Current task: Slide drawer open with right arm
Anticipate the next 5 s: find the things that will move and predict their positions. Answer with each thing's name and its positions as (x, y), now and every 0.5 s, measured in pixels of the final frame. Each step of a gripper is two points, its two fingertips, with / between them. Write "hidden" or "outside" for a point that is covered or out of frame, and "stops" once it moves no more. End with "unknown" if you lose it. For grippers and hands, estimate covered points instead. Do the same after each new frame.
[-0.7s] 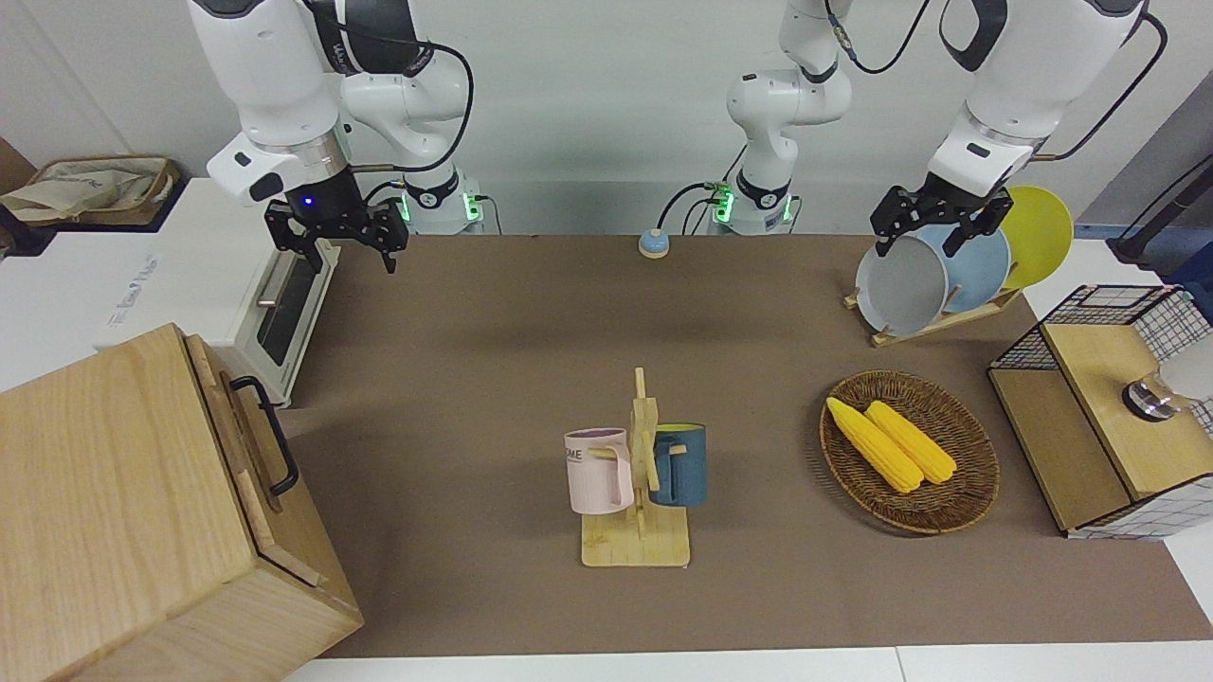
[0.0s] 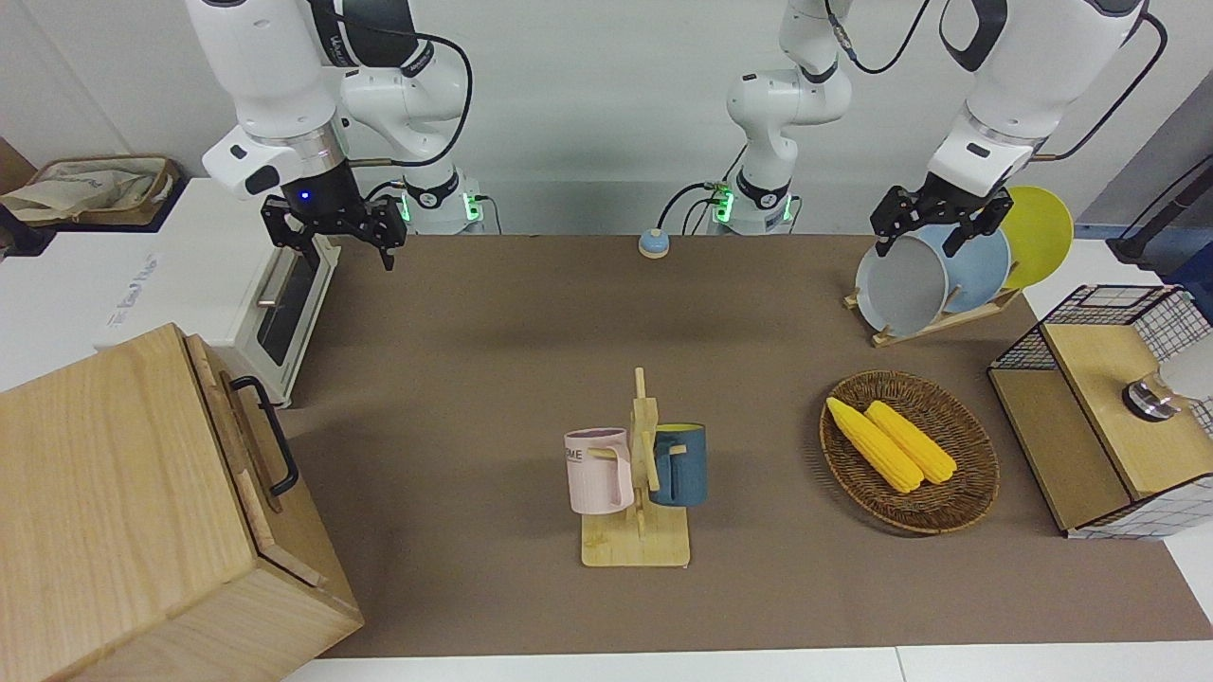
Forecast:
robot's right gripper: (320, 267)/(388, 267) (318, 266)/(387, 265) (321, 262)/(392, 265) (334, 265)/(404, 275) (315, 288)/(380, 304) (328, 327)/(376, 350) (321, 373)/(357, 402) (269, 416)/(308, 445) (258, 438)/(289, 465) (264, 460)/(273, 468) (268, 462)/(274, 468)

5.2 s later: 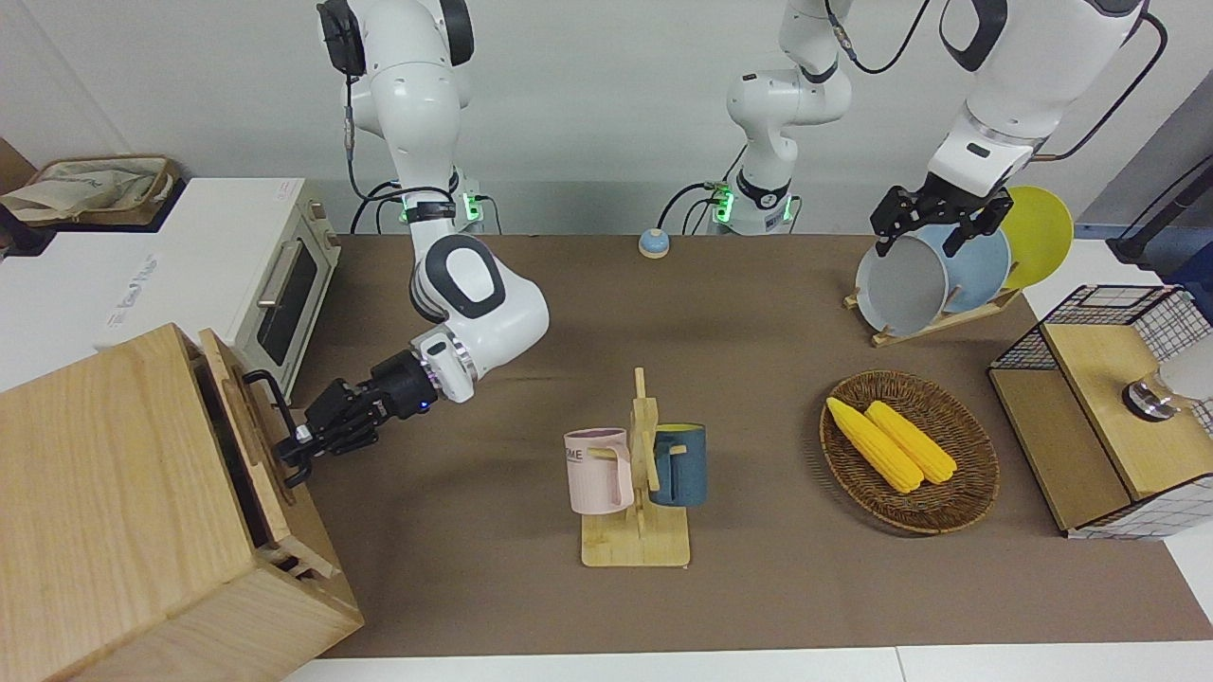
wooden drawer with black handle: (169, 498) (208, 479) (268, 448) (302, 430) (331, 415) (339, 411) stops
small green packet: hidden (262, 430) (321, 399) (356, 381) (386, 366) (394, 362) stops
robot's right gripper: (278, 456)/(283, 462) (348, 419)/(352, 425) (412, 383)/(415, 390) (457, 359)/(460, 366) (465, 355)/(468, 362) (465, 343)/(475, 366) (486, 330)/(499, 363) (512, 315)/(525, 347) (516, 287)/(547, 315) (518, 265)/(569, 282) (439, 246)/(507, 247)

